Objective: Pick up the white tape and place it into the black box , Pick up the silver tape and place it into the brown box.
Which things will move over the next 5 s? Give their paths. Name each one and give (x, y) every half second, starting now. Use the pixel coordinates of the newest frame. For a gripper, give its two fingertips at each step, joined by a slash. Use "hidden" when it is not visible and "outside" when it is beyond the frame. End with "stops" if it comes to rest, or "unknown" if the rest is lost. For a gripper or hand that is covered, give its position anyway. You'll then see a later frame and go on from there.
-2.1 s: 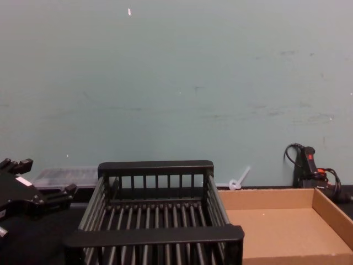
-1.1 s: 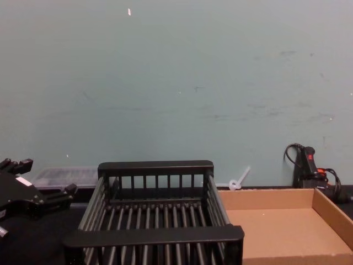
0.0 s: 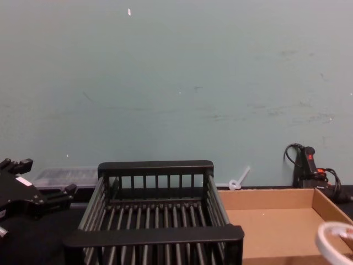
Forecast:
white tape roll: (351, 250) (317, 204) (263, 174) (218, 168) (196, 165) (189, 164) (140, 220) (128, 234) stops
right gripper: outside (331, 189)/(336, 185) (275, 160)/(280, 156) (231, 156)/(236, 152) (210, 153)/(214, 150) (202, 152)/(207, 149) (195, 155)/(211, 147) (188, 158)/(218, 145) (187, 158)/(220, 144) (210, 153)/(244, 139) (248, 178)/(282, 161)

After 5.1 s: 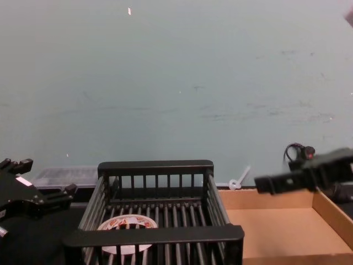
right gripper: (256, 185)/(290, 166) (273, 242)/(303, 213) (270, 264)/(295, 261) outside outside outside outside outside outside outside outside

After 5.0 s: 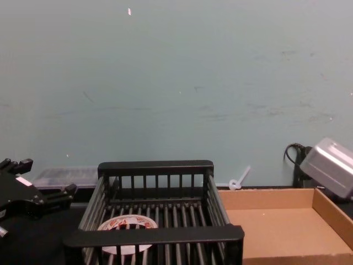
silver tape roll: hidden hidden (299, 235) (300, 229) (300, 224) (302, 229) (303, 241) stops
right gripper: outside outside (299, 222)/(307, 216) (300, 217)/(308, 211) (301, 212)/(309, 207) (298, 211)/(312, 203) (291, 215)/(318, 200) (290, 212)/(324, 194) (302, 196)/(326, 182) (323, 177)/(322, 168) (328, 190)/(330, 182)

